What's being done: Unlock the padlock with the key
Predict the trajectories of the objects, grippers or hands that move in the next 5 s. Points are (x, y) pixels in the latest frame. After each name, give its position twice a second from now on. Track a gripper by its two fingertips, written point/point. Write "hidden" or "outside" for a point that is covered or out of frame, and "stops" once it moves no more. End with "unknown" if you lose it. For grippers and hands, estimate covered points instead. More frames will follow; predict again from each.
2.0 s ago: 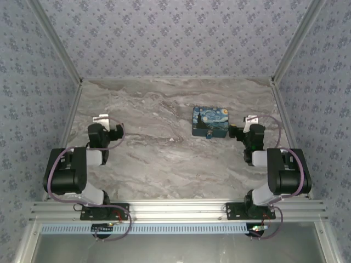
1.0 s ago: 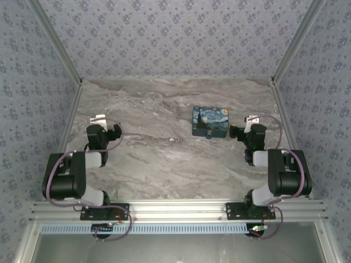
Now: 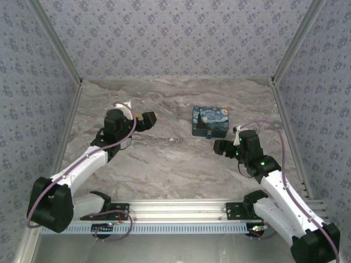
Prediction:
small silver key: (197, 176) (197, 176) (197, 176) (197, 176) hidden hidden hidden hidden hidden (181, 125) (178, 126)
robot's left gripper: (140, 116)/(154, 113) (148, 118)/(162, 116) (147, 117)/(161, 115) (146, 118)/(161, 116) (146, 118)/(160, 117) (145, 118)/(160, 117) (149, 113)/(163, 112) (163, 117)/(168, 107) (176, 130)/(175, 116) (180, 130)/(179, 118) (180, 130)/(179, 120)
robot's right gripper: (216, 143)/(232, 145) (198, 170)/(211, 168) (192, 172)/(200, 169) (195, 174)/(200, 172) (197, 175)/(200, 173) (198, 174)/(198, 174) (197, 152)/(197, 152) (199, 134)/(199, 134) (191, 124)/(191, 124) (182, 123)/(182, 123) (178, 123)/(178, 123)

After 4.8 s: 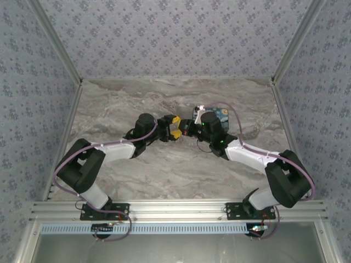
small silver key: (178, 125) (178, 126) (179, 126) (179, 127) (178, 127) (177, 115) (179, 107) stops
robot's left gripper: (181, 130)/(179, 119) (180, 129)/(179, 122) (179, 128)/(179, 123) (178, 126)/(178, 126) (176, 122)/(176, 122) (174, 106)/(174, 106) (180, 97)/(180, 97) stops
robot's right gripper: (179, 123)/(179, 123) (177, 124)/(178, 124) (179, 125)/(179, 125) (179, 126)/(180, 126) (182, 126)/(185, 127) (185, 125)/(191, 125) (185, 119)/(189, 117) (181, 111)/(182, 110) stops

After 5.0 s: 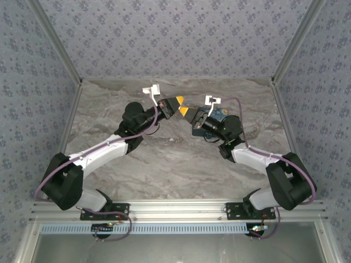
Starry Night tin box: (210, 122) (210, 122) (210, 122) (210, 122) (210, 122) (210, 122) (205, 122) (193, 123) (187, 123) (181, 124) (179, 124)
small blue padlock: (209, 135) (209, 135) (209, 135) hidden (209, 135) (209, 135) (205, 136) (197, 136) (190, 137) (182, 137) (180, 138)
robot's left gripper: (182, 98)/(182, 98) (182, 98)/(182, 98) (171, 101)/(176, 100) (172, 108)/(186, 106) (183, 117)/(195, 113) (186, 120)/(195, 117) (183, 123)/(190, 120) (168, 126)/(174, 123) (153, 124)/(162, 119) (178, 122)/(190, 124) (189, 127)/(200, 129)
robot's right gripper: (181, 108)/(181, 108) (180, 109)/(180, 109) (187, 117)/(187, 117) (210, 137)/(210, 137) (214, 148)/(214, 148) (215, 150)/(215, 150) (216, 150)/(216, 150) (216, 150)/(216, 150) (216, 150)/(216, 150) (221, 153)/(221, 153) (223, 154)/(223, 155)

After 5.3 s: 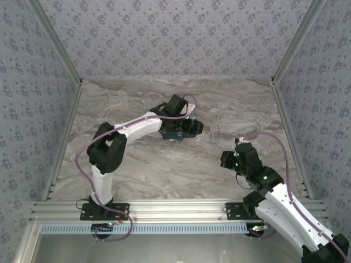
Starry Night tin box: (179, 124) (181, 126) (183, 128) (184, 128) (184, 128) (184, 128) (184, 128) stops
robot's left gripper: (190, 128)/(202, 130) (191, 130)/(202, 134) (184, 136)/(196, 141) (168, 138)/(181, 146) (164, 140)/(174, 144) (168, 142)/(178, 148) (170, 139)/(180, 145) (171, 138)/(181, 143) (172, 138)/(180, 142) (174, 140)/(179, 142) (175, 141)/(179, 143)

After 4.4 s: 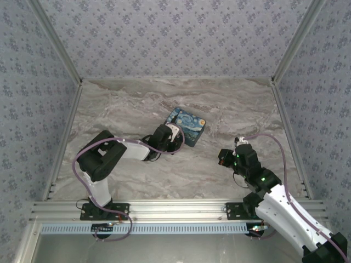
robot's left gripper: (174, 140)/(179, 142) (175, 140)/(179, 143) (178, 139)/(181, 140) (178, 140)/(181, 141) (178, 137)/(182, 138) (170, 134)/(180, 137) (166, 132)/(182, 137) (168, 136)/(184, 142) (153, 119)/(171, 121) (160, 123)/(176, 125) (154, 127)/(171, 129)
robot's right gripper: (220, 152)/(220, 152) (220, 152)/(220, 152) (219, 153)/(220, 153) (214, 154)/(214, 154) (207, 156)/(207, 156) (209, 152)/(209, 152) (211, 147)/(211, 147) (205, 139)/(206, 139) (197, 124)/(197, 124) (196, 124)/(197, 124) (191, 130)/(191, 130)

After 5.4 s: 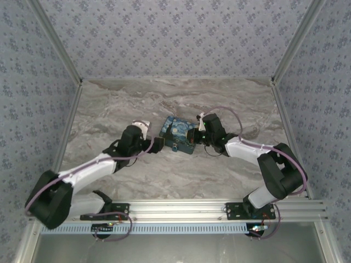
robot's left gripper: (144, 135)/(161, 139) (153, 149)/(169, 156) (163, 146)/(177, 154) (166, 145)/(177, 152) (169, 144)/(178, 150) (174, 145)/(180, 149) (175, 144)/(180, 147) (176, 143)/(182, 145) stops

